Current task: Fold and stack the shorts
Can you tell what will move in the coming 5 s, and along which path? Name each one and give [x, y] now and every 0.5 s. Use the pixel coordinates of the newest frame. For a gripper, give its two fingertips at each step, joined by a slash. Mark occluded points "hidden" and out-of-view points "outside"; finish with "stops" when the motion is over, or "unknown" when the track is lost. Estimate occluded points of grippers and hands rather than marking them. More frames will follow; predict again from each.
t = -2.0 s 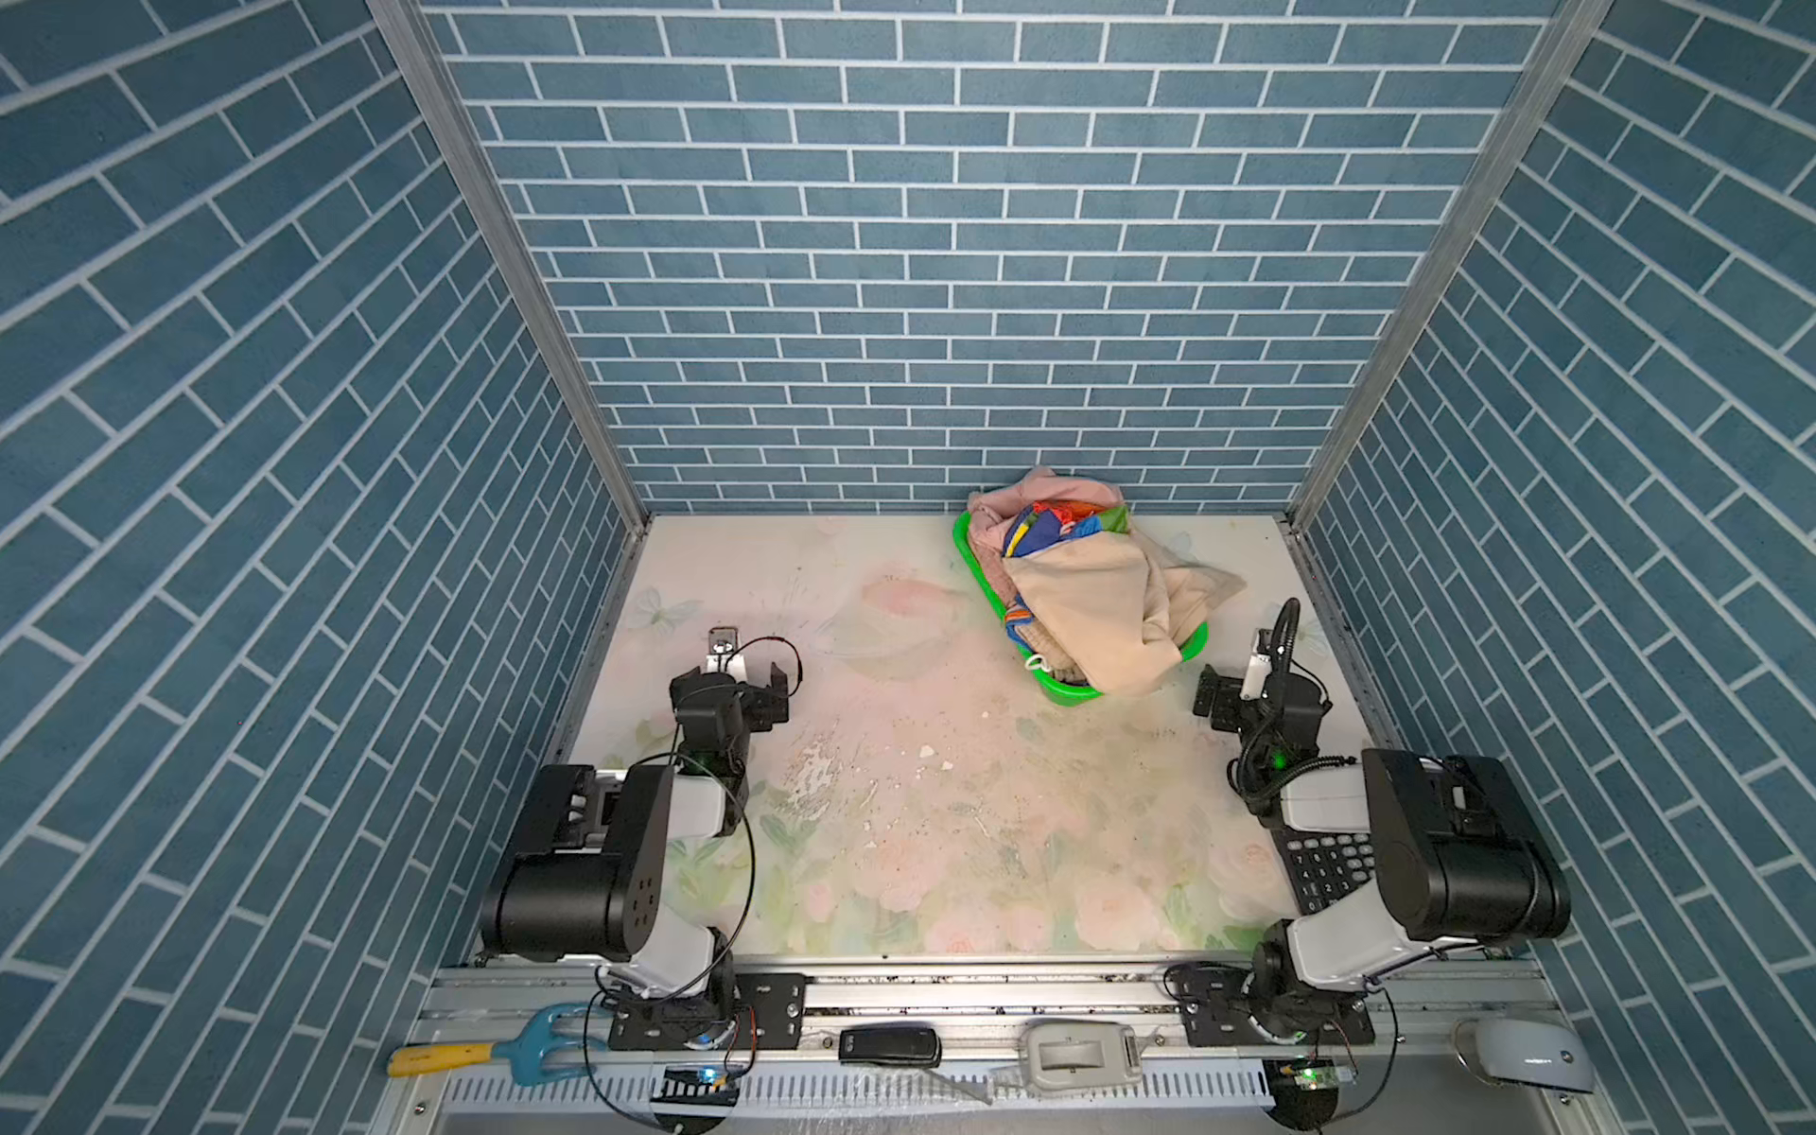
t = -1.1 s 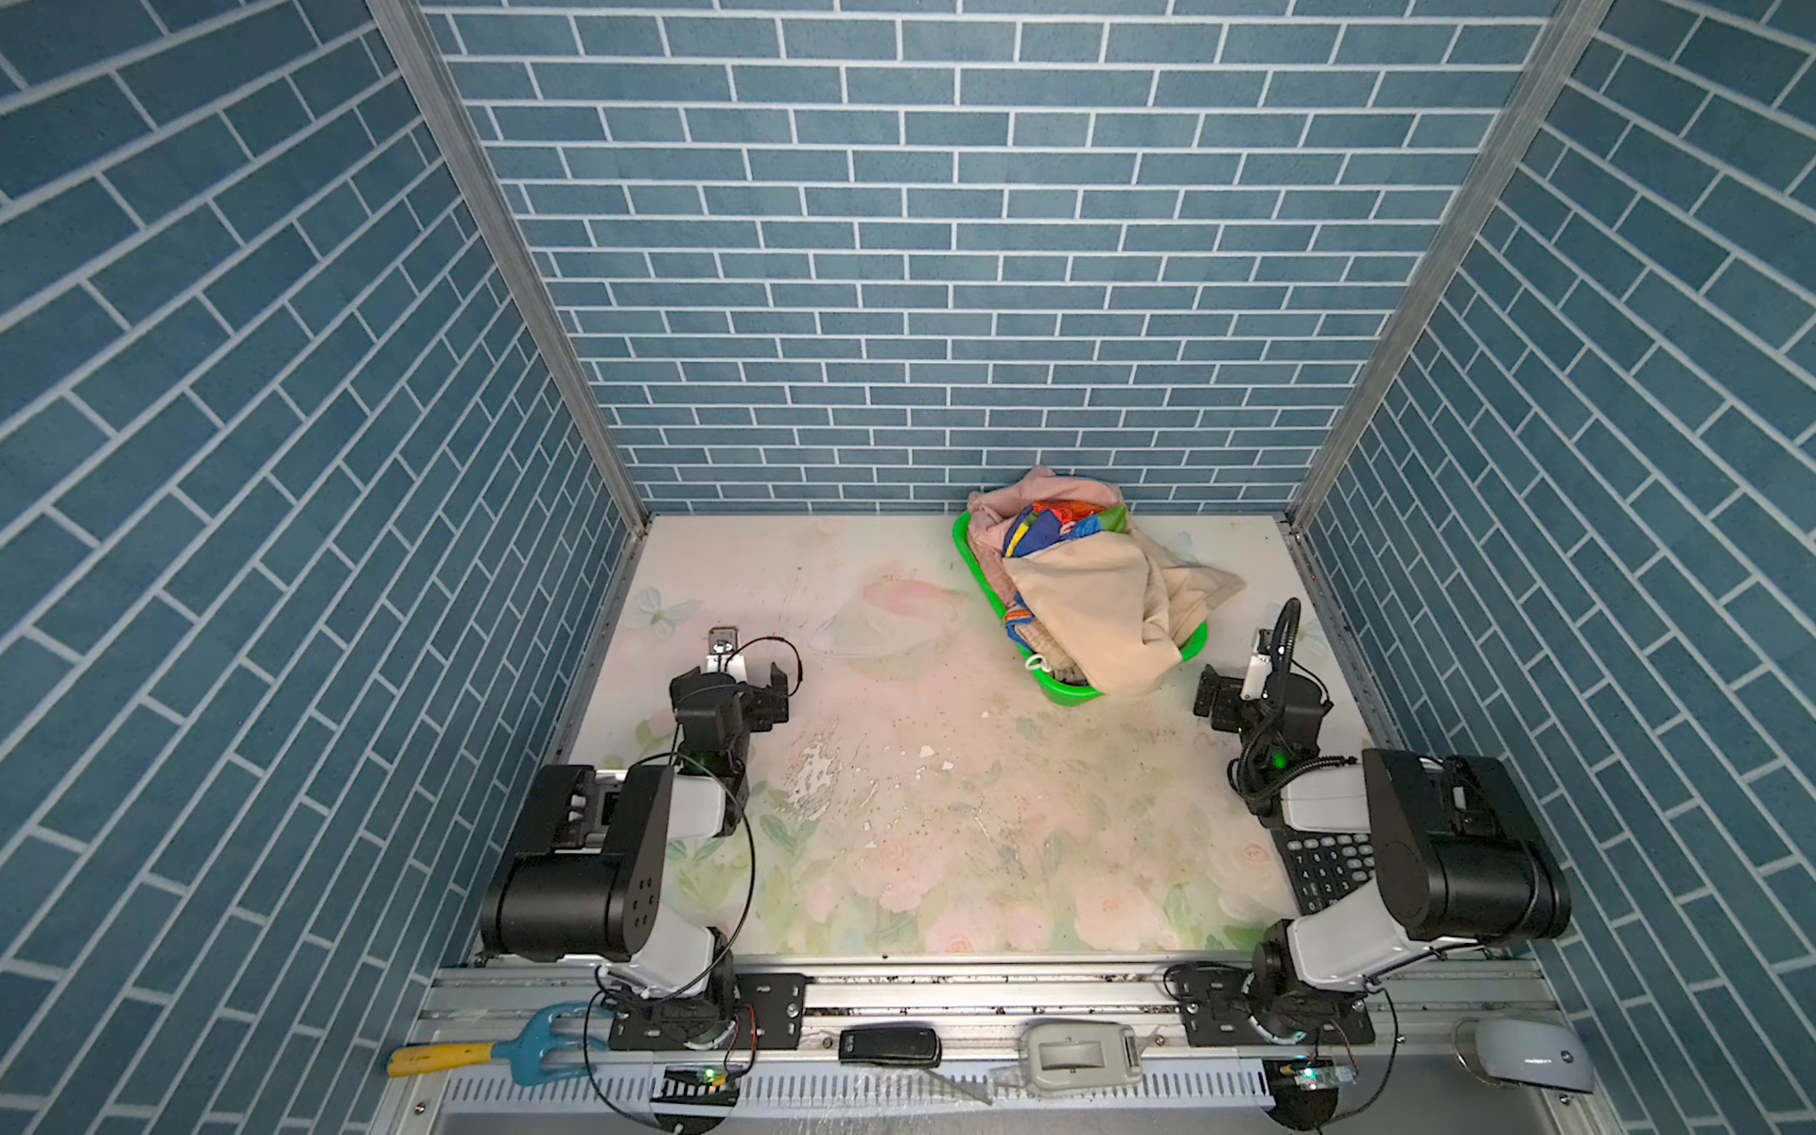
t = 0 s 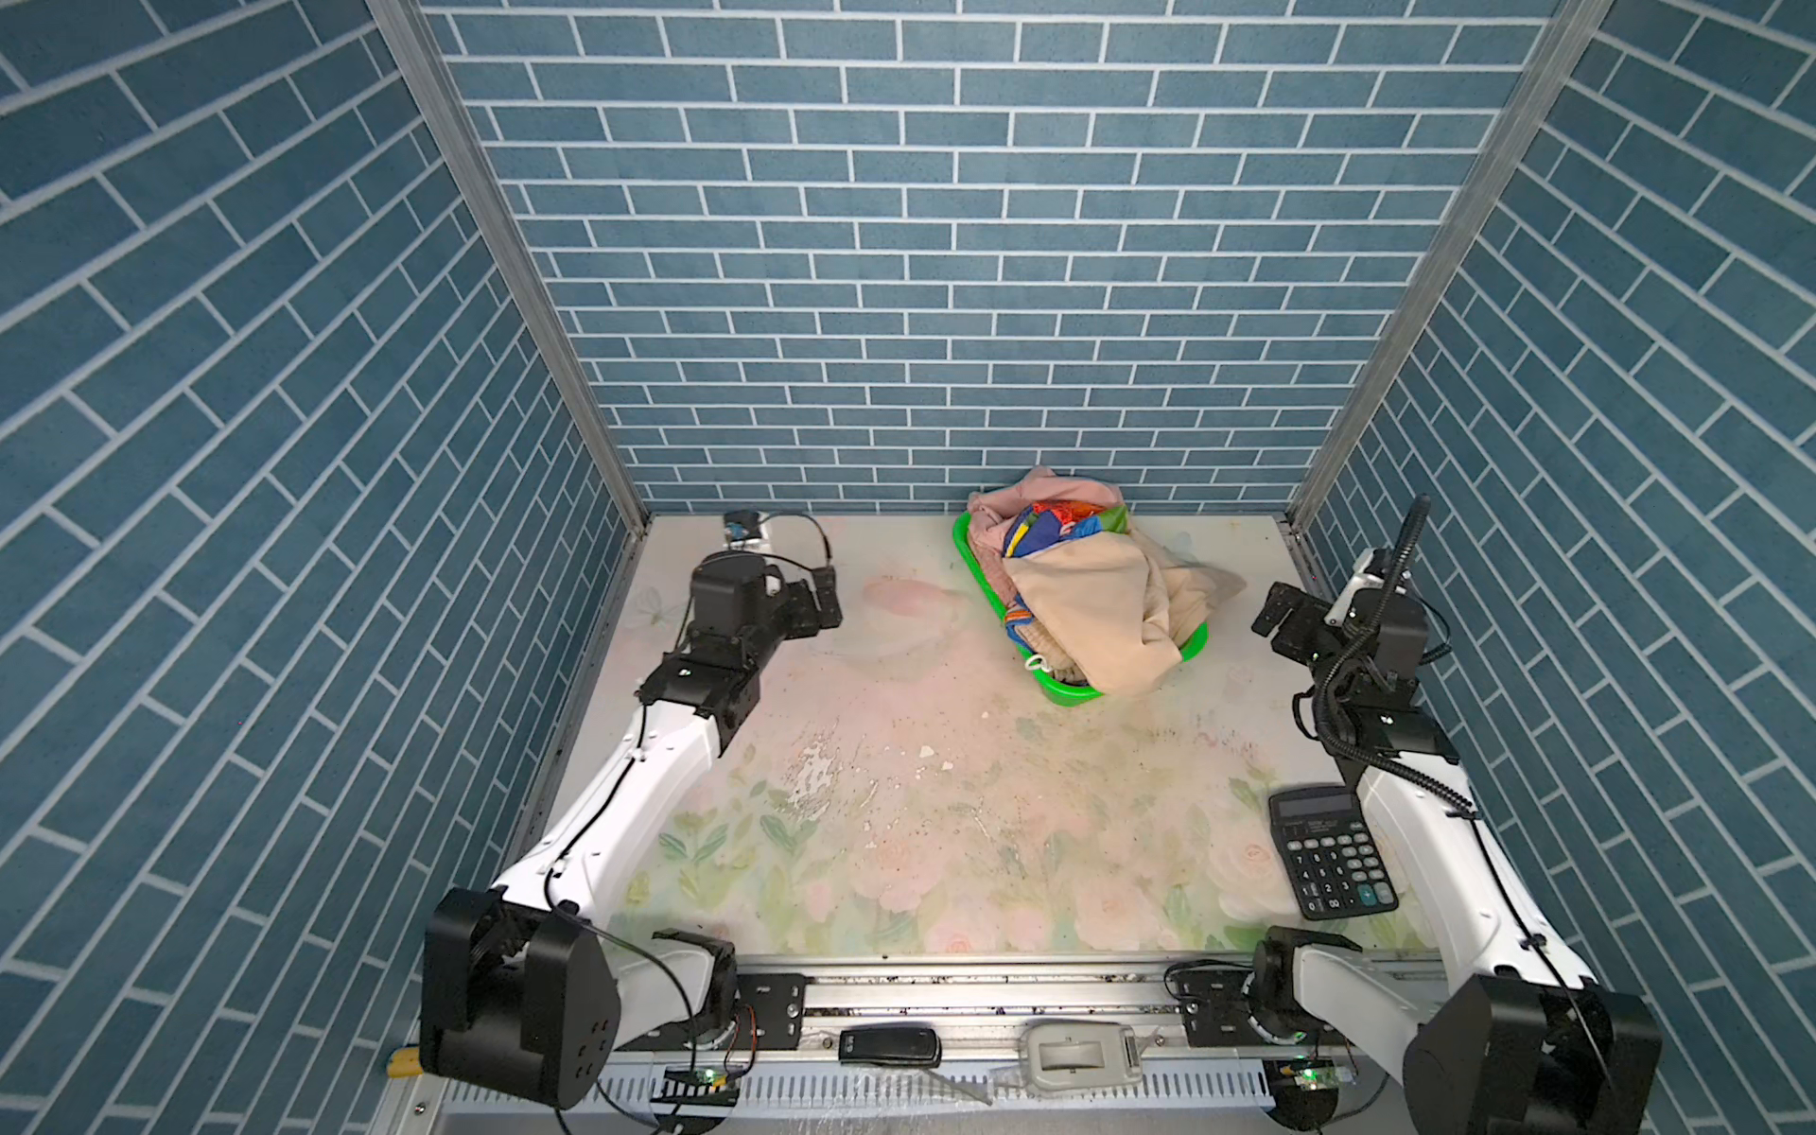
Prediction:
beige shorts: [1115, 604] [1115, 604] [1115, 604] [1150, 604] [1208, 604] [1253, 604] [1248, 604] [1246, 604] [1251, 604] [1262, 584] [1216, 570]
green laundry basket: [1075, 599] [1075, 599] [1075, 599] [1114, 597] [1179, 593] [1232, 590] stops
robot's left gripper: [760, 581]/[831, 571] [841, 602]/[917, 613] [784, 649]/[863, 646] [801, 670]/[875, 665] [835, 676]/[905, 669] [891, 659]/[962, 659] [934, 649]/[1007, 658] [997, 648]/[1070, 678] [1024, 681]/[1095, 715] [1013, 672]/[1086, 705] [959, 634]/[1040, 660]
robot's right gripper: [1274, 587]/[1347, 620] [1031, 591]/[1102, 573] [958, 618]/[1009, 590] [988, 620]/[1009, 608] [1088, 601]/[1096, 598] [1143, 590]/[1151, 587] [1112, 569]/[1171, 557] [1202, 613]/[1284, 617] [1270, 655]/[1287, 659] [1360, 498]/[1364, 499] [1158, 398]/[1162, 398]

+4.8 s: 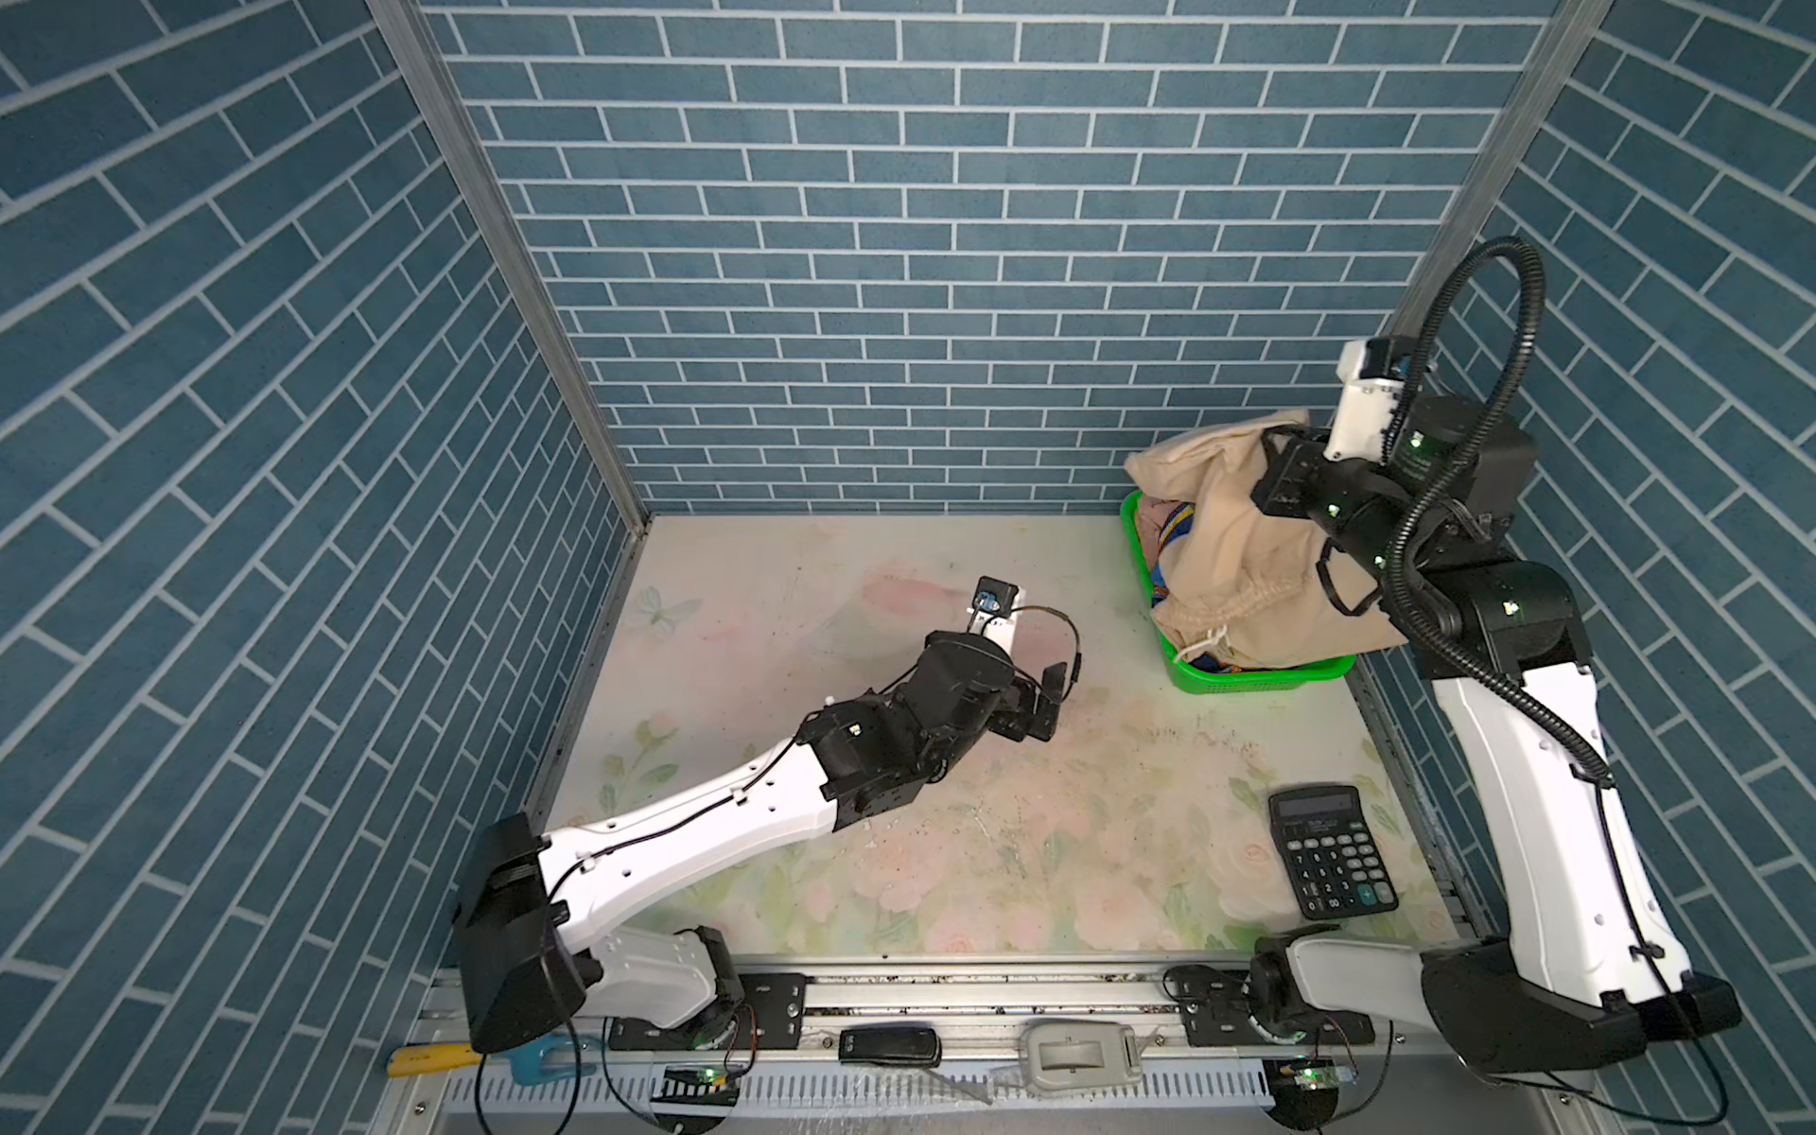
beige shorts: [1266, 553] [1143, 595] [1020, 636] [987, 647] [987, 647] [987, 647] [987, 647] [987, 647] [987, 647] [944, 670] [911, 688]
robot's left gripper: [984, 641]/[1063, 669] [867, 636]/[953, 652] [776, 682]/[862, 682] [845, 712]/[923, 718] [895, 726]/[967, 728] [956, 681]/[1026, 693] [986, 668]/[1045, 699] [1000, 668]/[1032, 689] [998, 675]/[1015, 687] [953, 635]/[954, 637] [866, 651]/[872, 654]
robot's right gripper: [1270, 430]/[1273, 430] [1017, 418]/[1020, 417] [1036, 573]/[1080, 580] [1043, 636]/[1102, 644] [1077, 631]/[1114, 645] [1078, 625]/[1080, 626] [1086, 604]/[1087, 605] [1091, 611]/[1096, 613] [1094, 617]/[1101, 621] [1088, 616]/[1108, 626] [1017, 631]/[1052, 646]

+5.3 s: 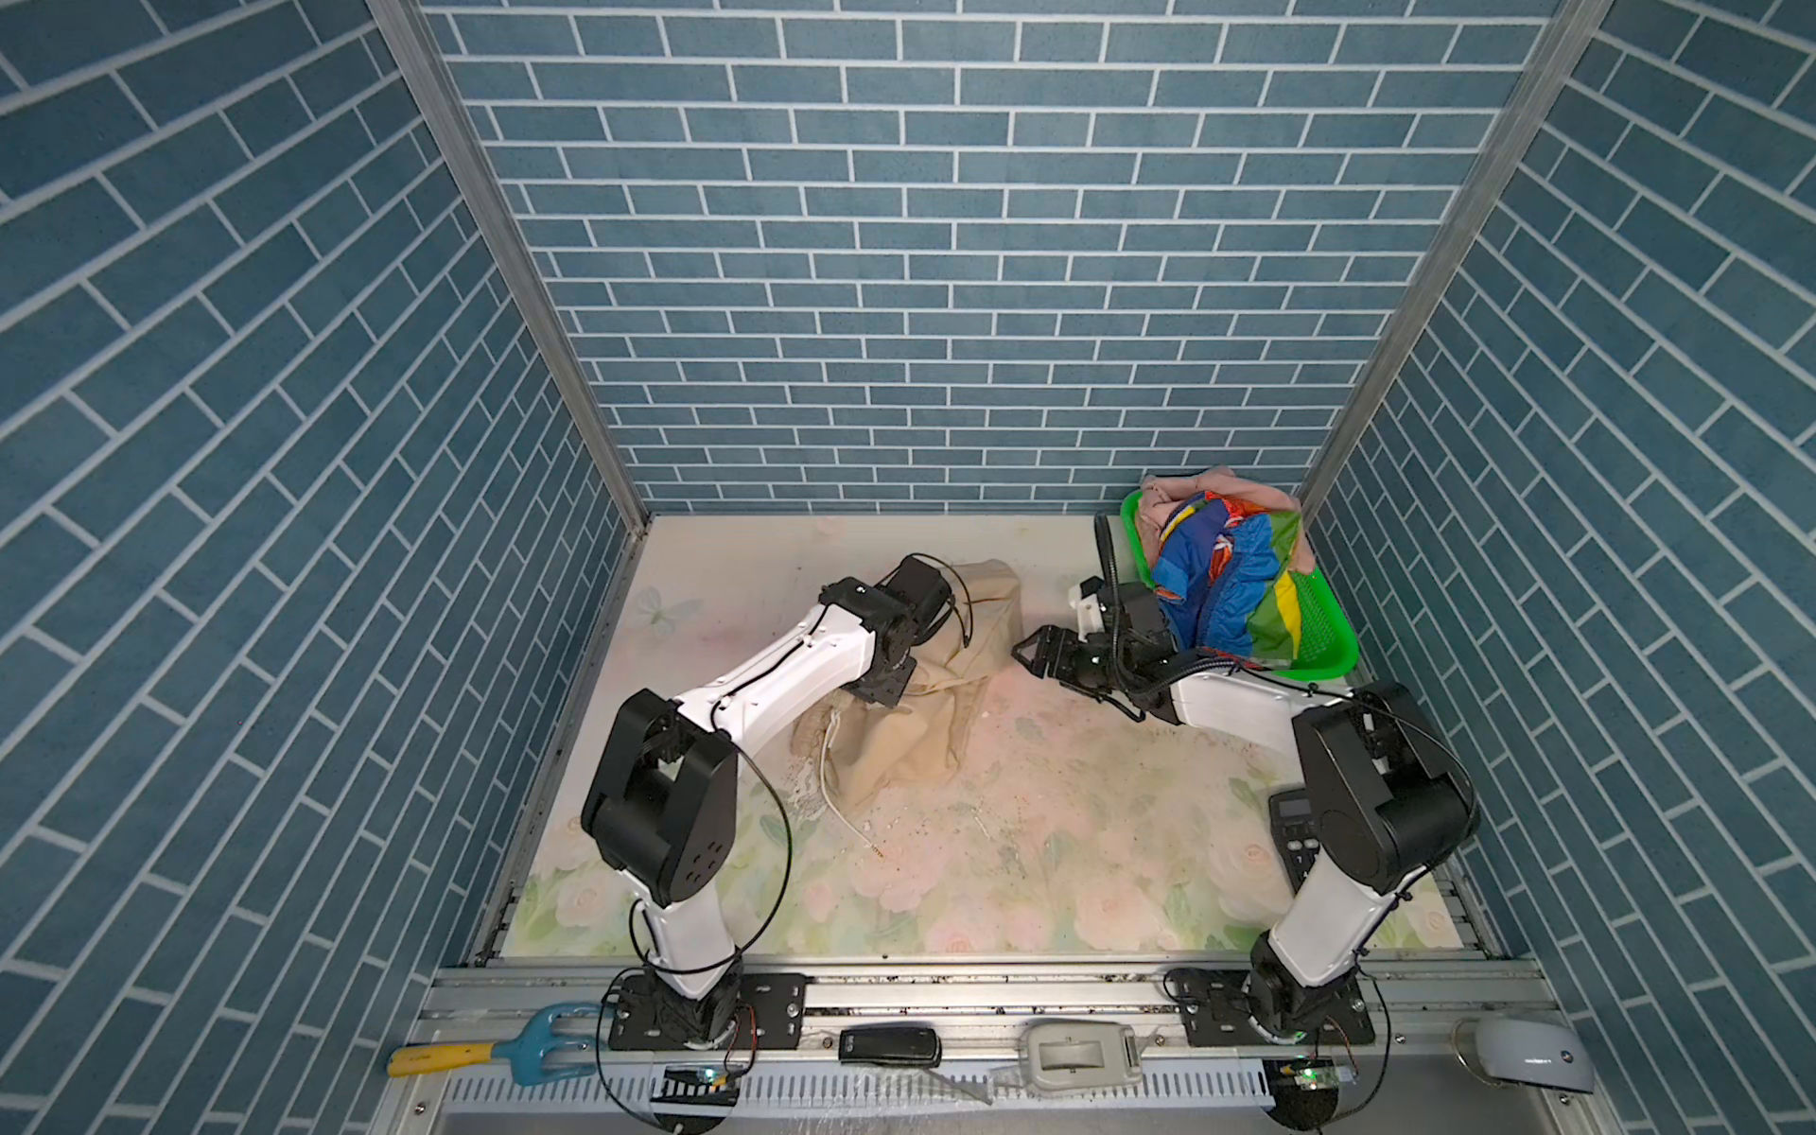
robot's left gripper: [852, 677]/[861, 682] [844, 687]/[845, 687] [813, 624]/[815, 625] [805, 623]/[808, 625] [786, 651]/[797, 657] [773, 653]/[792, 661] [787, 652]/[811, 658] [766, 648]/[793, 648] [750, 634]/[776, 618] [773, 687]/[774, 652] [767, 662]/[756, 629]
robot's right gripper: [1014, 650]/[1049, 666] [1013, 653]/[1048, 669] [1009, 634]/[1048, 655] [992, 617]/[1030, 649] [980, 639]/[1016, 672] stops

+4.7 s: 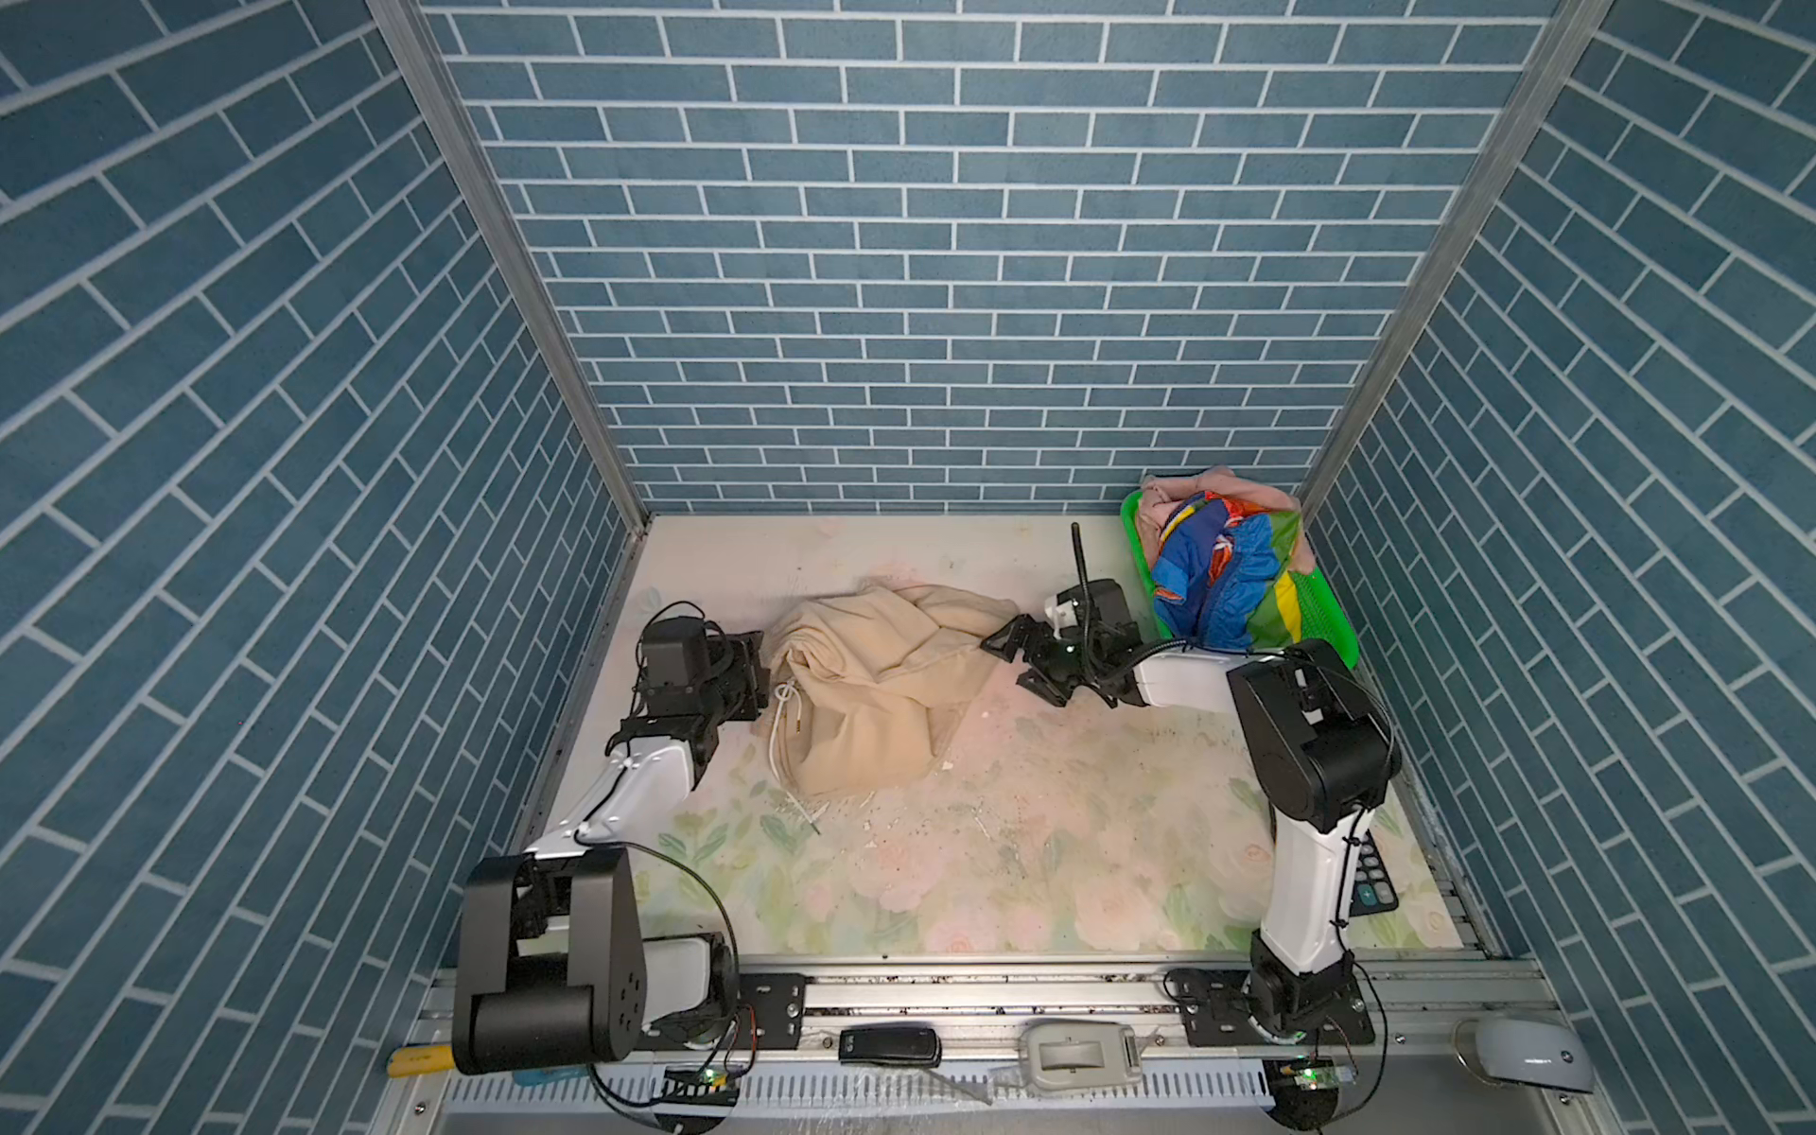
beige shorts: [880, 684] [880, 684] [880, 684] [880, 684] [880, 684] [876, 682] [841, 653] [821, 633] [820, 630] [820, 630] [844, 597]
robot's left gripper: [766, 668]/[761, 634] [785, 663]/[774, 630] [788, 683]/[776, 650] [806, 686]/[795, 654] [783, 657]/[769, 626] [774, 633]/[767, 617] [742, 527]/[741, 525] [752, 526]/[752, 524] [750, 522]/[750, 520] [750, 521]/[750, 518] [744, 500]/[744, 497]
robot's right gripper: [983, 644]/[1017, 678] [983, 644]/[1017, 678] [983, 645]/[1017, 678] [983, 645]/[1016, 678] [983, 646]/[1016, 679] [983, 647]/[1015, 679] [987, 642]/[1020, 677] [980, 601]/[1006, 644] [949, 624]/[969, 665] [951, 624]/[958, 640] [989, 601]/[989, 602]

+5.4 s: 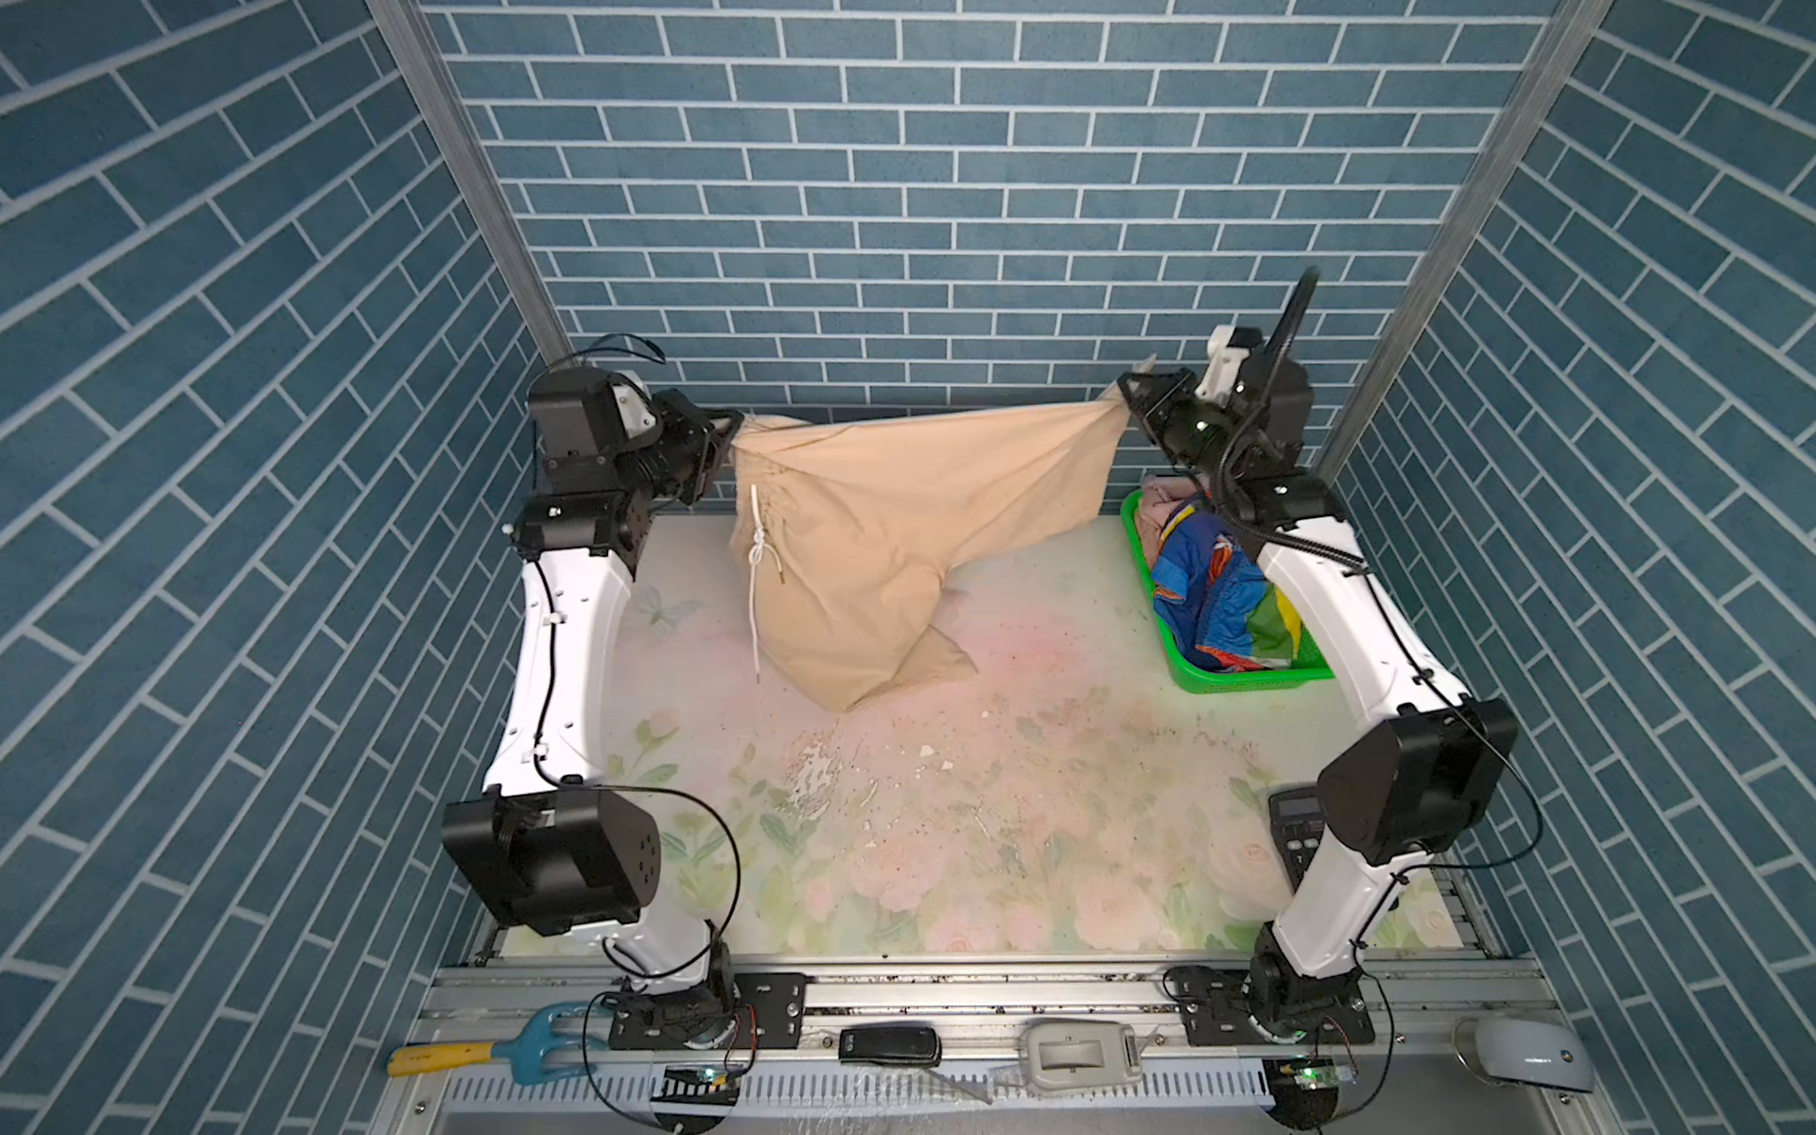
beige shorts: [891, 531] [945, 434] [1014, 531] [963, 657] [948, 692] [949, 715] [949, 728] [950, 705] [950, 672] stops
robot's left gripper: [734, 419]/[735, 417] [750, 293]/[751, 291] [738, 305]/[738, 303] [791, 547]/[792, 545] [794, 530]/[796, 528] [778, 629]/[779, 627] [766, 681]/[767, 678] [769, 710]/[771, 708] [766, 686]/[768, 681] [763, 668]/[769, 657] [762, 671]/[773, 656]
robot's right gripper: [1122, 383]/[1122, 384] [1279, 298]/[1280, 299] [1361, 208]/[1362, 209] [1099, 463]/[1099, 464] [1111, 456]/[1112, 457] [1078, 689]/[1079, 689] [1054, 788]/[1056, 788] [1061, 742]/[1062, 743] [1063, 634]/[1064, 635] [1065, 642]/[1066, 642] [1070, 690]/[1072, 690]

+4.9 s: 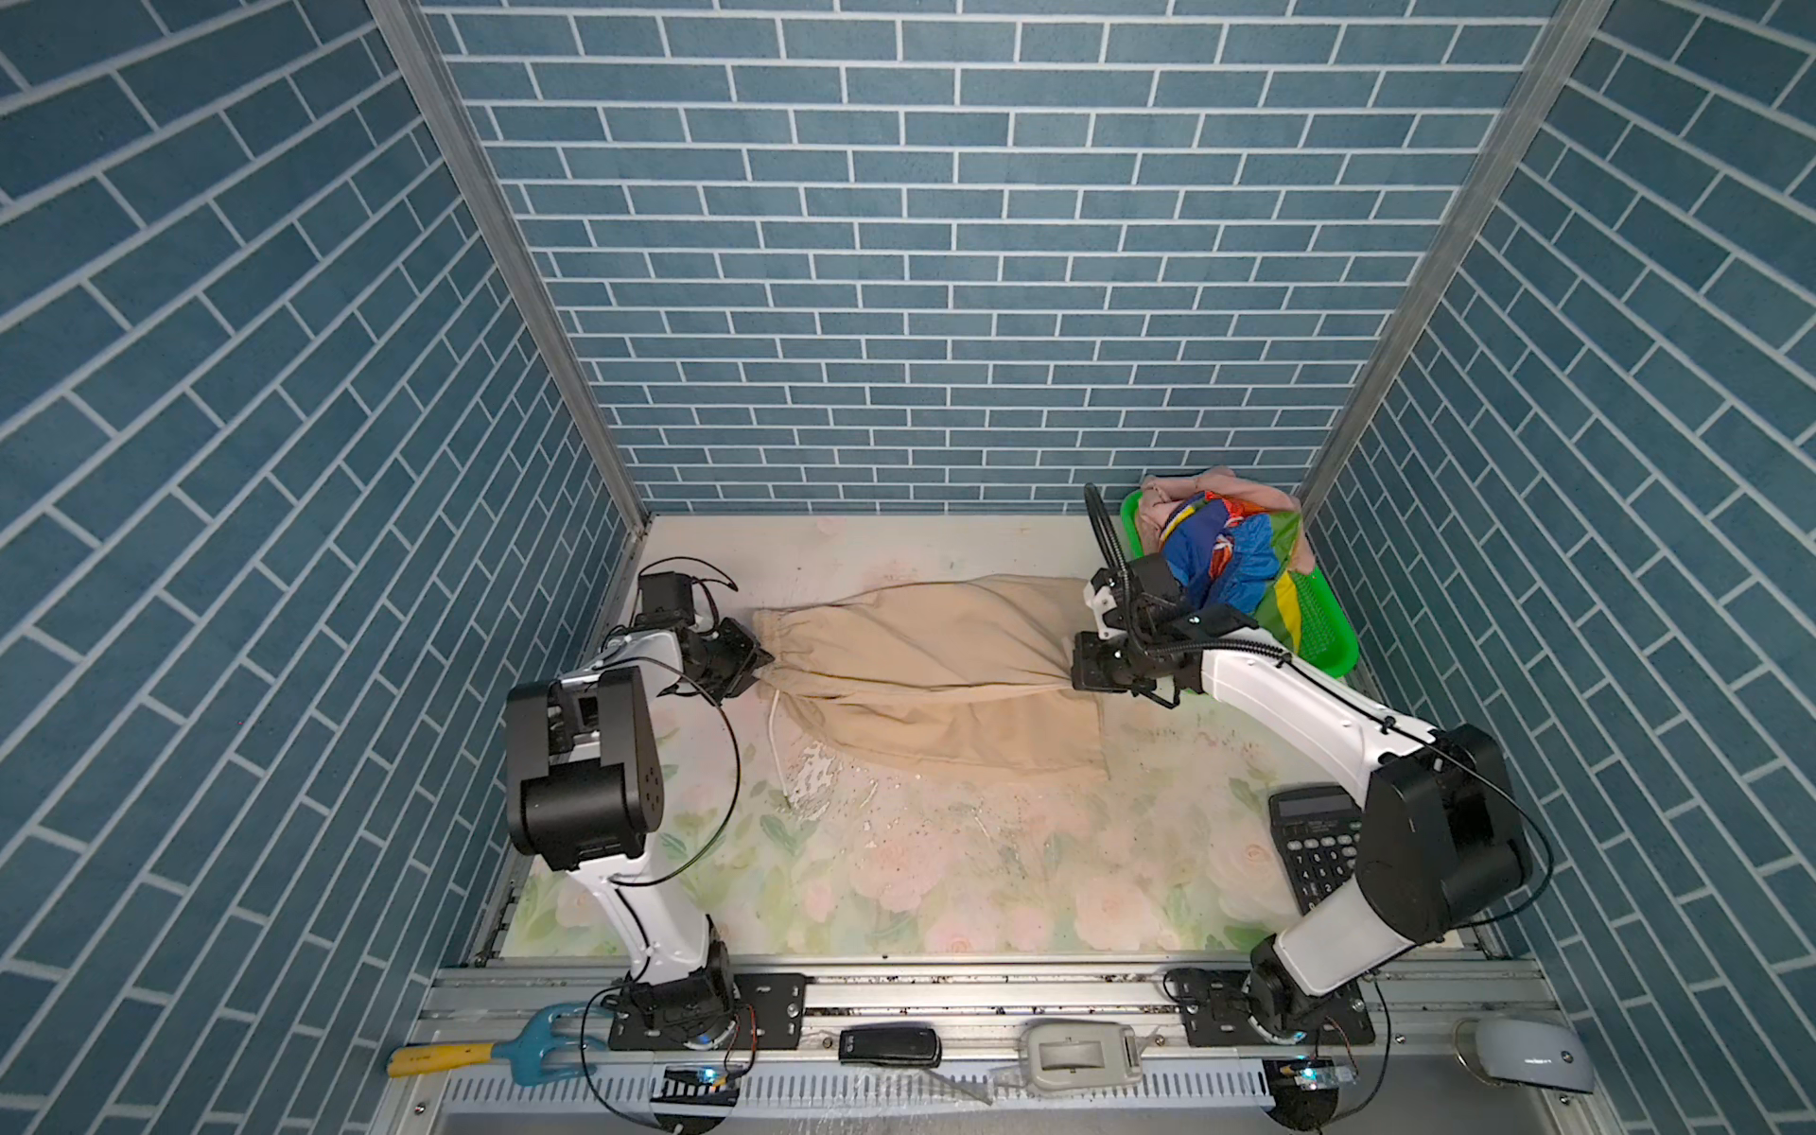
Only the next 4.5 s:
robot's left gripper: [764, 669]/[772, 657] [728, 668]/[769, 623] [825, 645]/[875, 610] [772, 701]/[820, 659] [766, 708]/[814, 666] [750, 716]/[798, 672] [769, 631]/[828, 603] [830, 694]/[887, 670] [775, 710]/[829, 675] [768, 703]/[825, 672]
robot's right gripper: [1073, 673]/[1074, 673] [1058, 743]/[1059, 743] [1067, 769]/[1072, 769] [1072, 760]/[1097, 764] [1091, 755]/[1093, 755] [1096, 795]/[1106, 798] [1053, 668]/[1115, 677] [964, 609]/[1007, 624] [971, 607]/[1007, 626] [1000, 598]/[1037, 617]

